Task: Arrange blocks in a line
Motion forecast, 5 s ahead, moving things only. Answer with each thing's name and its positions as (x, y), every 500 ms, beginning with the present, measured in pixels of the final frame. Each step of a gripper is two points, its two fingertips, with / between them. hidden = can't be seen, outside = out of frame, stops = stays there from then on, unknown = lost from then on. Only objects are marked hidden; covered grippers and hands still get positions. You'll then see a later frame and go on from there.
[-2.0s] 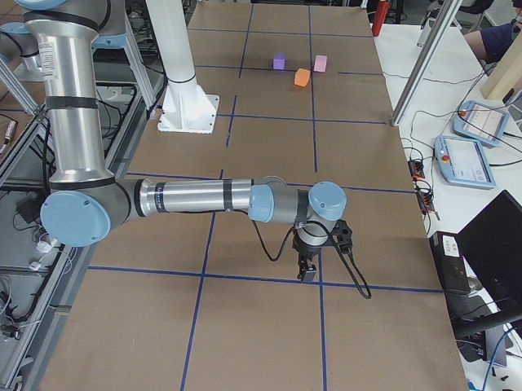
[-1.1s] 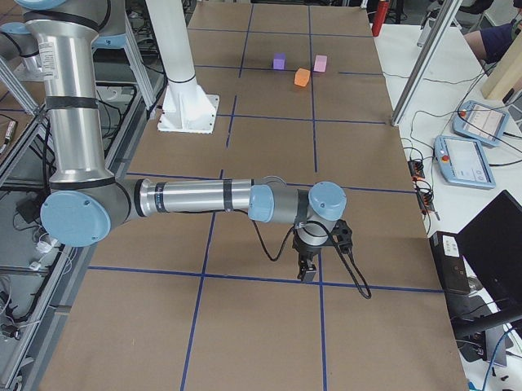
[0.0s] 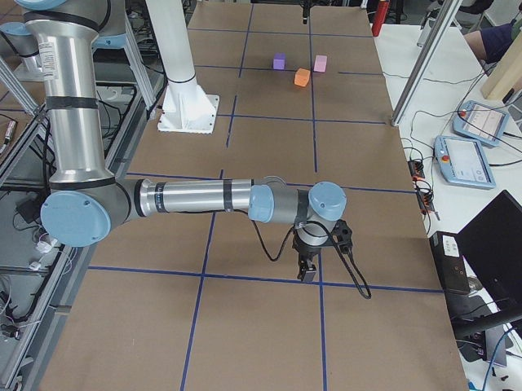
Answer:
orange foam block: (302, 77) (302, 77) (302, 77) (302, 77) (302, 77) (302, 77) (302, 77) (302, 77) (302, 77) (302, 68) (303, 57)
robot's left gripper: (302, 20)/(300, 27) (304, 40)/(300, 47) (303, 55)/(298, 62) (301, 65)/(297, 73) (300, 69)/(295, 77) (300, 71)/(296, 79) (300, 72)/(295, 80) (299, 76)/(294, 84) (299, 77)/(294, 85) (301, 75)/(298, 80) (302, 57)/(299, 63)

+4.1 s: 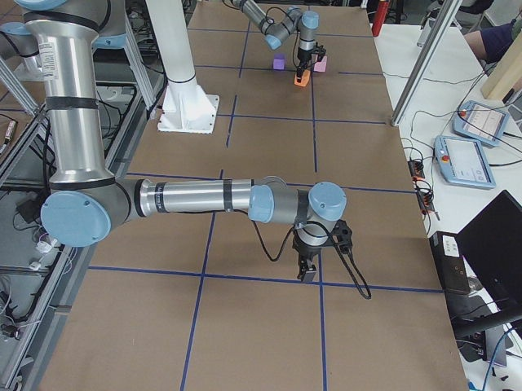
orange foam block: (302, 77) (302, 66) (303, 54) (303, 50) (302, 53) (301, 56) (302, 58) stops
robot's left gripper: (299, 78)/(294, 85) (303, 70)/(300, 75) (301, 55)/(299, 60) (296, 50)/(294, 55) (295, 54)/(293, 59) (296, 57)/(295, 62) (296, 59)/(296, 64) (297, 61)/(296, 66) stops

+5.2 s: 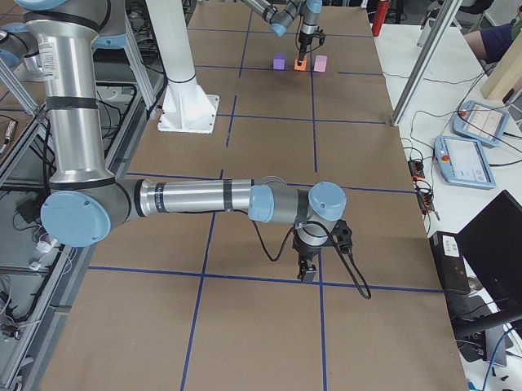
robot's left gripper: (296, 61)/(294, 69) (296, 55)/(295, 62) (301, 38)/(301, 45) (302, 18)/(301, 25) (294, 9)/(295, 14) (290, 5)/(291, 10) outside/(290, 1) stops

